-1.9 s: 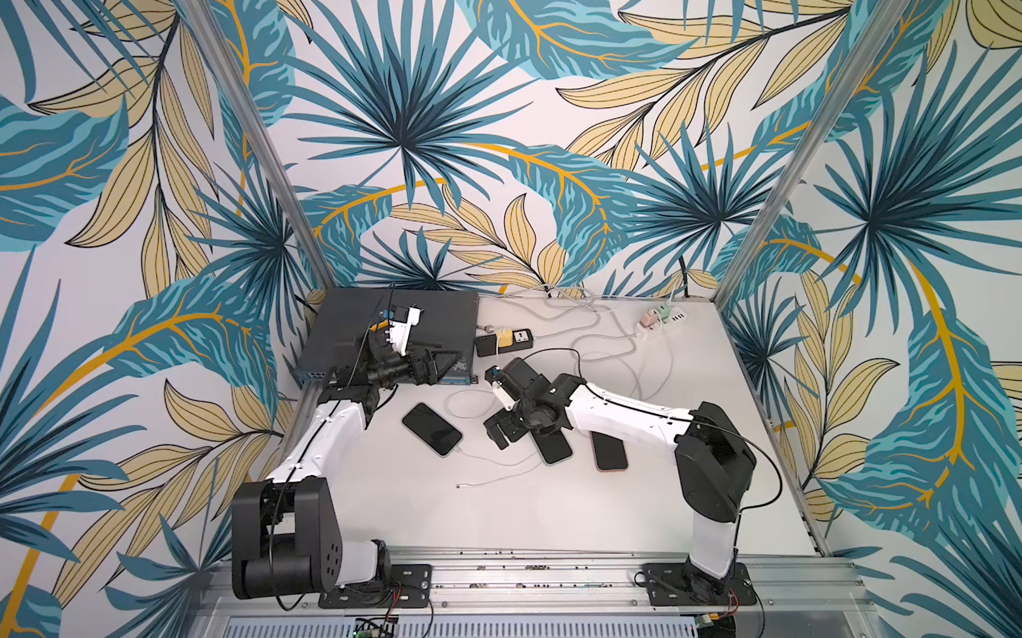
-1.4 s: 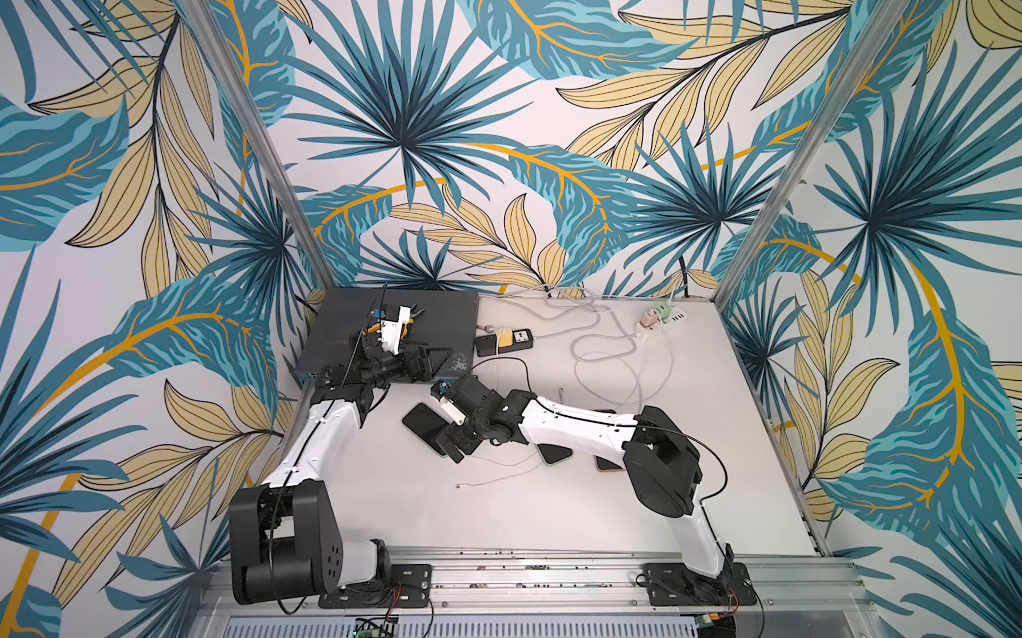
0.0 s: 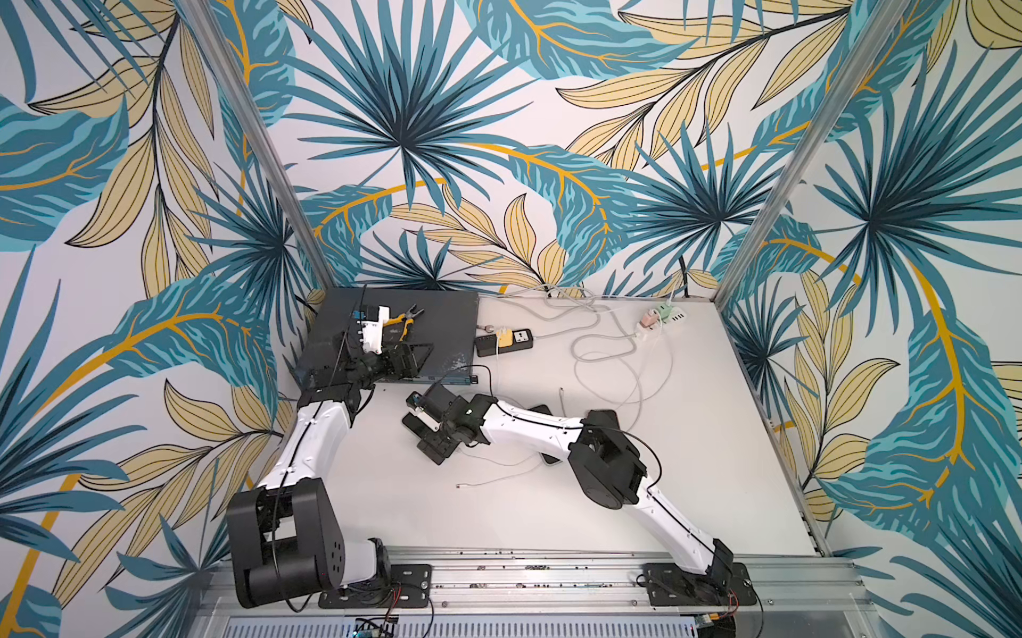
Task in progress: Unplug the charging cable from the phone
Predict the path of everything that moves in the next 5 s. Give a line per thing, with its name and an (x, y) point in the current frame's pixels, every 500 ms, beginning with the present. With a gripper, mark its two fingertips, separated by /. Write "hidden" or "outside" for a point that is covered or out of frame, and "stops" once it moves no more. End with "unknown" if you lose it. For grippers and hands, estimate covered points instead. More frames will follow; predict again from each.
black phone with light blue case: (431, 429) (431, 429) (446, 426) (461, 410) (475, 390) (476, 386) stops
robot's left gripper: (405, 344)/(432, 346) (405, 344)/(432, 346) (407, 344)/(433, 346) (411, 342)/(435, 345) (419, 340)/(439, 345) (444, 345)/(457, 356) (463, 356)/(467, 370) (472, 363)/(472, 376) (473, 366)/(471, 376) (472, 365)/(471, 376) (465, 361)/(465, 372)
robot's right gripper: (426, 450)/(449, 422) (429, 448)/(449, 424) (442, 447)/(462, 424) (458, 426)/(479, 409) (475, 402)/(490, 394) (479, 401)/(484, 393) (481, 403)/(482, 392) (479, 407)/(479, 395) (479, 407)/(479, 395) (480, 410)/(480, 395) (488, 427)/(490, 409)

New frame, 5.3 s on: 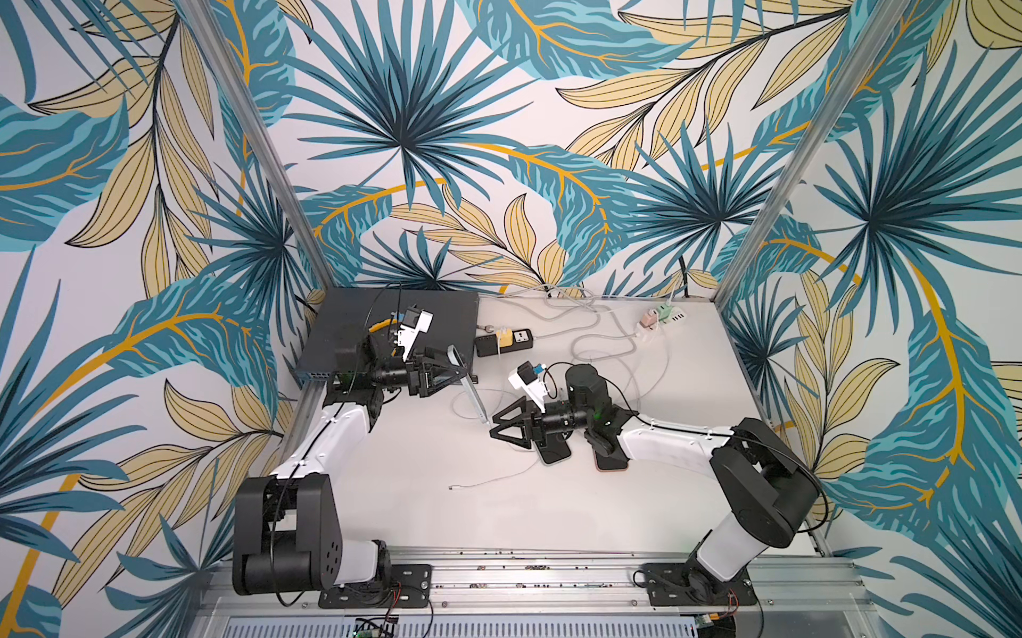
black phone with light blue case: (468, 383) (468, 383) (467, 383) (466, 383) (466, 385) (467, 386) (467, 387) (469, 388) (472, 392) (476, 403) (475, 422)
robot's left gripper: (464, 360)/(465, 371) (464, 359)/(464, 370) (463, 359)/(464, 370) (463, 361)/(464, 373) (463, 362)/(463, 374) (465, 362)/(465, 375) (467, 363)/(466, 376) (467, 363)/(466, 377) (455, 353)/(457, 369) (439, 344)/(448, 355) (431, 348)/(448, 356)
robot's right gripper: (491, 433)/(493, 420) (487, 435)/(489, 428) (487, 434)/(489, 428) (481, 436)/(486, 412) (471, 419)/(475, 395) (466, 415)/(470, 393) (467, 412)/(469, 390) (468, 408)/(469, 391) (470, 411)/(474, 395) (470, 424)/(486, 408) (466, 439)/(487, 420)

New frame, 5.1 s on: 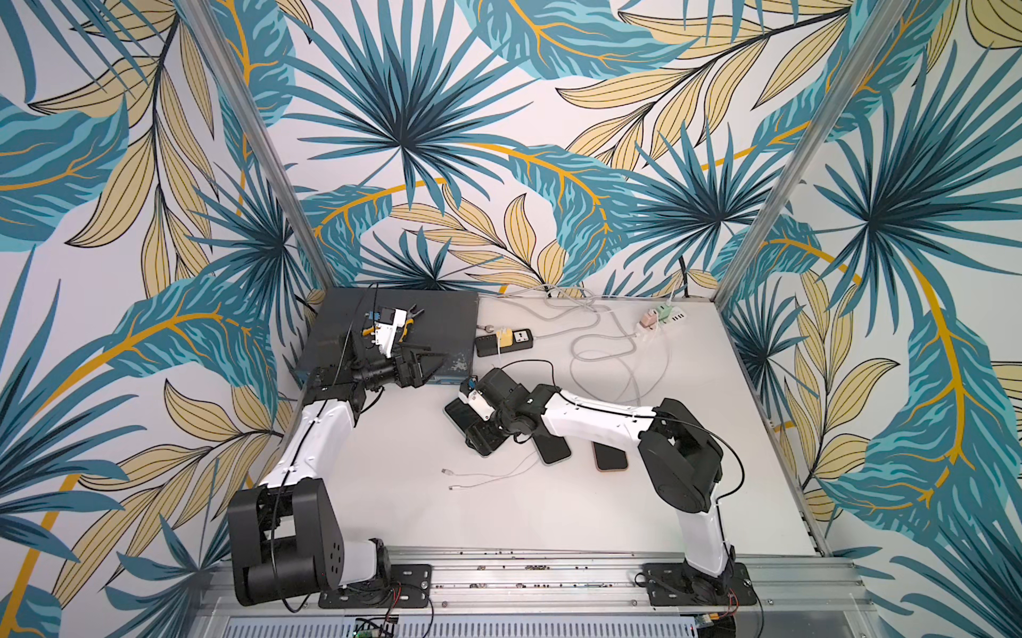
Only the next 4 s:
robot's left gripper: (430, 348)/(448, 356) (425, 347)/(446, 354) (423, 349)/(445, 355) (422, 349)/(445, 356) (414, 345)/(441, 352) (401, 376)/(434, 385) (405, 391)/(443, 401) (390, 376)/(430, 381) (388, 376)/(428, 380)
robot's right gripper: (468, 442)/(489, 424) (475, 448)/(496, 428) (479, 452)/(500, 432) (479, 454)/(501, 433) (490, 434)/(520, 412) (591, 371)/(627, 367) (664, 372)/(704, 378) (664, 386)/(704, 390) (672, 382)/(714, 386)

